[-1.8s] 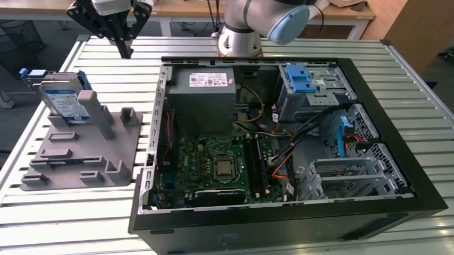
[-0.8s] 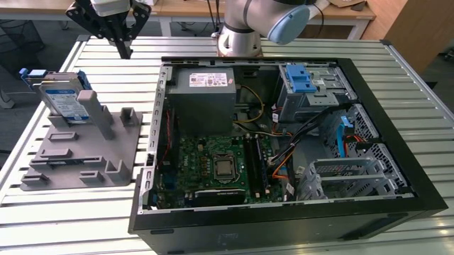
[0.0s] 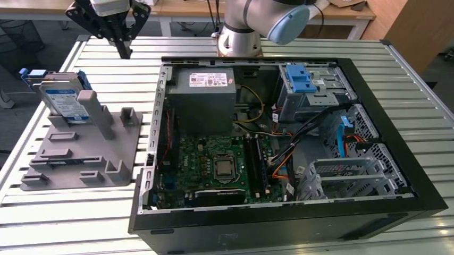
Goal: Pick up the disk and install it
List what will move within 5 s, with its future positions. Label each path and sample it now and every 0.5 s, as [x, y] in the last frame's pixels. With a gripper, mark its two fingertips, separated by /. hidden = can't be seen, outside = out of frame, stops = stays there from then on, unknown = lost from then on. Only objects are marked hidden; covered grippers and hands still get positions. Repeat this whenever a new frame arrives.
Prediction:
gripper: [128, 57]/[127, 57] [124, 56]/[124, 56] [121, 56]/[121, 56] [120, 56]/[119, 56] [118, 56]/[118, 56] [117, 56]/[116, 56] [114, 56]/[114, 56] [108, 55]/[108, 55] [103, 55]/[102, 54] stops

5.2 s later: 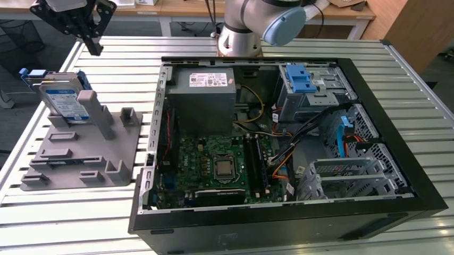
gripper: [98, 54]/[98, 54] [90, 54]/[89, 54] [79, 54]/[79, 54] [75, 54]/[75, 54] [75, 54]/[75, 54] [67, 54]/[66, 54] [55, 55]/[55, 55] [52, 55]/[51, 55] [52, 55]/[51, 55] [51, 55]/[51, 55] [46, 55]/[46, 55]

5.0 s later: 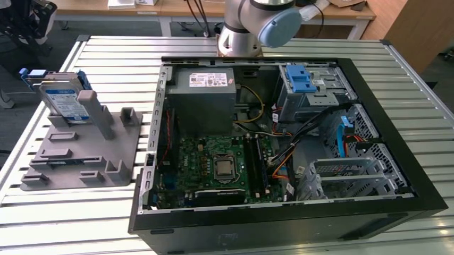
gripper: [46, 55]/[46, 55] [36, 56]/[36, 56] [33, 57]/[33, 57] [31, 59]/[31, 59] stops

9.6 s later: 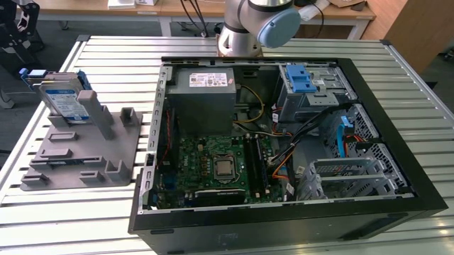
gripper: [29, 61]/[28, 62] [29, 62]/[28, 62] [28, 62]/[28, 62] [28, 63]/[28, 63] [28, 64]/[28, 64] [29, 65]/[29, 65] [29, 66]/[29, 66] [29, 66]/[29, 66] [32, 65]/[28, 70] [36, 62]/[26, 74] [39, 62]/[27, 76]

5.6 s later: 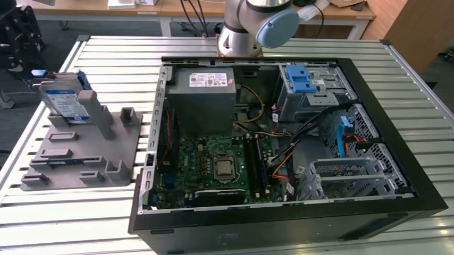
gripper: [40, 65]/[29, 79] [42, 69]/[32, 83] [44, 72]/[34, 86] [46, 76]/[36, 89] [47, 79]/[38, 93] [48, 79]/[38, 93] [49, 81]/[40, 95] [50, 83]/[41, 97] stops

